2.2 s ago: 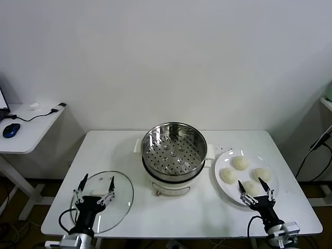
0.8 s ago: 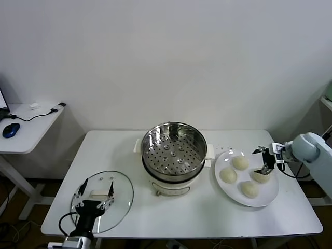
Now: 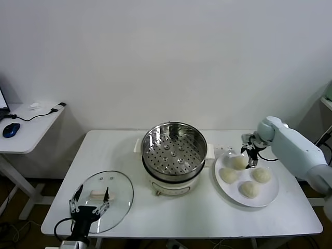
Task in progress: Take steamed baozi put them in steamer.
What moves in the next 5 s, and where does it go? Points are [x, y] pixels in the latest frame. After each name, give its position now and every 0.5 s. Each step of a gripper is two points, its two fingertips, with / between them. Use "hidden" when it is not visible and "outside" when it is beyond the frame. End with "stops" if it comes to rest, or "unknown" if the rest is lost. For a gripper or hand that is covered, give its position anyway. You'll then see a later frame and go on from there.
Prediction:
white baozi: [240, 163] [240, 163] [239, 162] [236, 151] [215, 125] [184, 125] [174, 139] stops
robot's left gripper: [82, 186]/[106, 188] [81, 186]/[105, 187] [80, 189]/[105, 190] [81, 191]/[105, 193] [82, 194]/[106, 196] [79, 192]/[104, 194] [79, 192]/[104, 194] stops
robot's right gripper: [242, 154]/[246, 169] [241, 156]/[244, 169] [242, 156]/[245, 167] [233, 138]/[239, 148] [196, 114]/[208, 120] [173, 128]/[186, 129] [168, 139]/[181, 139] [166, 136]/[184, 137] [183, 115]/[199, 127] [229, 128]/[234, 147] [238, 158]/[242, 175]

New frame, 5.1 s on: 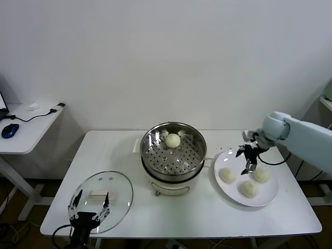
white baozi: [228, 175] [228, 175] [228, 175] [229, 170] [228, 157] [207, 119] [181, 133] [160, 146] [157, 154] stops
robot's left gripper: [81, 190]/[106, 192] [81, 193]/[106, 194] [81, 193]/[106, 195] [81, 194]/[106, 196] [82, 192]/[107, 194] [88, 192]/[113, 195] [85, 188]/[110, 191] [86, 188]/[111, 191] [87, 189]/[111, 191] stops
robot's right gripper: [237, 161]/[241, 178] [231, 167]/[234, 184] [229, 168]/[231, 182] [230, 168]/[231, 180] [228, 141]/[229, 152] [198, 113]/[199, 124] [167, 127]/[168, 138] [160, 145]/[161, 156] [159, 147]/[161, 162] [173, 135]/[175, 152] [218, 137]/[222, 155]

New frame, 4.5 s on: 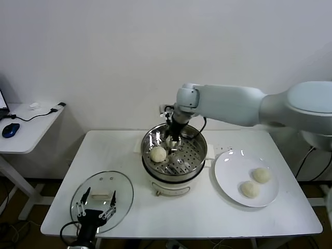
white baozi: [250, 189] [250, 189] [250, 189] [250, 189] [250, 186] [249, 183] [248, 179] [227, 174] [202, 169] [178, 163] [174, 167]
robot's left gripper: [89, 188]/[113, 191] [89, 189]/[113, 192] [87, 192]/[111, 195] [86, 194]/[110, 197] [86, 196]/[110, 198] [86, 196]/[110, 199] [86, 196]/[111, 199] [87, 197]/[111, 200] [85, 198]/[109, 201] [84, 201]/[108, 203] [84, 202]/[109, 204]
robot's right gripper: [176, 134]/[177, 151] [220, 138]/[225, 156] [246, 163]/[251, 182] [251, 177]/[256, 196] [249, 181]/[254, 197] [250, 182]/[254, 195] [247, 172]/[251, 184] [222, 131]/[232, 139] [180, 134]/[193, 136] [168, 160]/[181, 160] [166, 167]/[183, 167]

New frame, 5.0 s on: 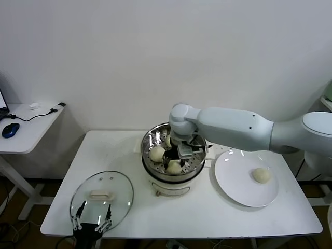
white baozi: [261, 175] [261, 175] [261, 175] [261, 175] [261, 175] [261, 175] [261, 174] [254, 164] [230, 138] [199, 129] [187, 137]
robot's left gripper: [84, 202]/[109, 204] [85, 201]/[110, 204] [89, 199]/[113, 202] [89, 199]/[114, 202] [89, 200]/[113, 203] [90, 200]/[114, 203] [90, 201]/[114, 204] [91, 201]/[115, 204] [97, 200]/[121, 204] stops
robot's right gripper: [166, 167]/[182, 167] [168, 153]/[188, 156] [199, 123]/[212, 139] [245, 143]/[251, 160] [260, 164]/[265, 181] [261, 167]/[265, 183] [262, 170]/[264, 181] [257, 162]/[259, 172] [229, 128]/[229, 137] [195, 122]/[196, 132] [189, 140]/[190, 150]

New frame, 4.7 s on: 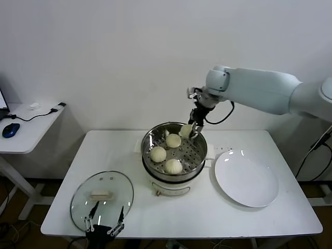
white baozi: [187, 131] [188, 141] [188, 151] stops
robot's left gripper: [98, 202]/[122, 206] [97, 202]/[121, 207] [98, 201]/[122, 205] [98, 197]/[122, 201] [95, 193]/[119, 198] [89, 190]/[114, 194] [86, 184]/[103, 196] [95, 187]/[102, 200] [95, 184]/[99, 195] [98, 177]/[102, 188] [100, 178]/[101, 183]
robot's right gripper: [190, 129]/[191, 139] [190, 146]/[191, 156] [189, 144]/[191, 160] [192, 131]/[193, 148] [196, 116]/[190, 133] [208, 115]/[194, 128] [237, 137]/[220, 144] [255, 149]/[236, 153] [262, 151]/[242, 154] [263, 154]/[244, 158] [264, 155]/[244, 158]

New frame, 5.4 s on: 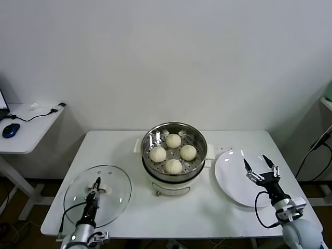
glass lid with white handle: [98, 197] [84, 185] [100, 163] [133, 149] [158, 143] [164, 145] [171, 147] [174, 148] stops
robot's left gripper: [98, 178]/[99, 179] [83, 165]/[84, 166] [92, 144]/[93, 145] [126, 126]/[127, 127] [163, 120]/[163, 122] [172, 126]/[172, 128] [171, 128]/[171, 130] [173, 129]/[173, 130] [173, 130]/[173, 131] [177, 127]/[177, 137] [170, 125]/[173, 141]
robot's right gripper: [264, 155]/[244, 159] [265, 152]/[245, 156] [265, 149]/[246, 153] [269, 149]/[249, 152] [277, 152]/[257, 154] [277, 152]/[257, 155] [280, 154]/[260, 156] [280, 155]/[260, 157] stops

